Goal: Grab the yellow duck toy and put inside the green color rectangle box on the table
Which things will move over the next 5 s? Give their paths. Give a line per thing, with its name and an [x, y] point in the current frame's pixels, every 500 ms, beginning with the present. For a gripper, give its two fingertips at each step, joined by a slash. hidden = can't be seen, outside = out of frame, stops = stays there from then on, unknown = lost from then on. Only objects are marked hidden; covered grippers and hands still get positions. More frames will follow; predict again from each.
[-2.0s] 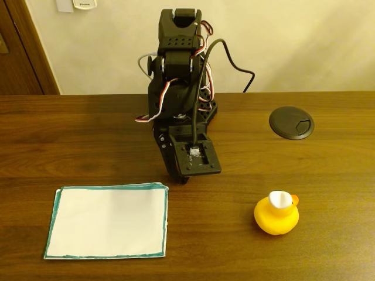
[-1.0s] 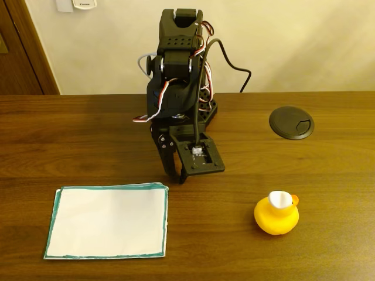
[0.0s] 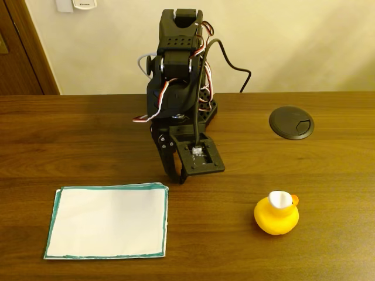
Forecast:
gripper: [180, 184]/[180, 184] [180, 184]/[180, 184] [180, 184]/[180, 184] [180, 184]/[180, 184] [177, 184]/[177, 184] [176, 184]/[176, 184] [175, 187]/[175, 187] [176, 183]/[166, 184] [213, 174]/[193, 179] [229, 186]/[212, 196] [280, 182]/[261, 203]

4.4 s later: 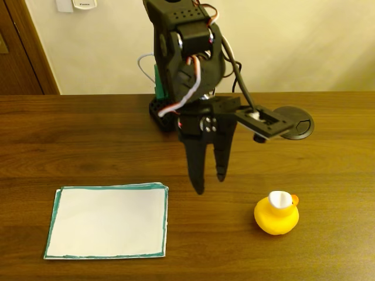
yellow rubber duck: [277, 214] [277, 214] [277, 214] [252, 213] [190, 211] [129, 209] [104, 209] [102, 212] stops
gripper: [224, 184]/[207, 192] [273, 181]/[253, 201] [296, 188]/[280, 211] [295, 192]/[282, 210] [268, 186]/[264, 191] [156, 198]/[149, 199] [98, 205]/[92, 204] [112, 203]/[105, 202] [114, 205]/[86, 199] [131, 195]/[102, 192] [174, 180]/[168, 180]

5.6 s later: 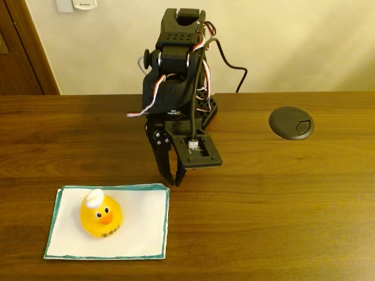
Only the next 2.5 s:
gripper: [174, 186]/[174, 186] [171, 183]/[171, 183] [172, 179]/[171, 179] stops

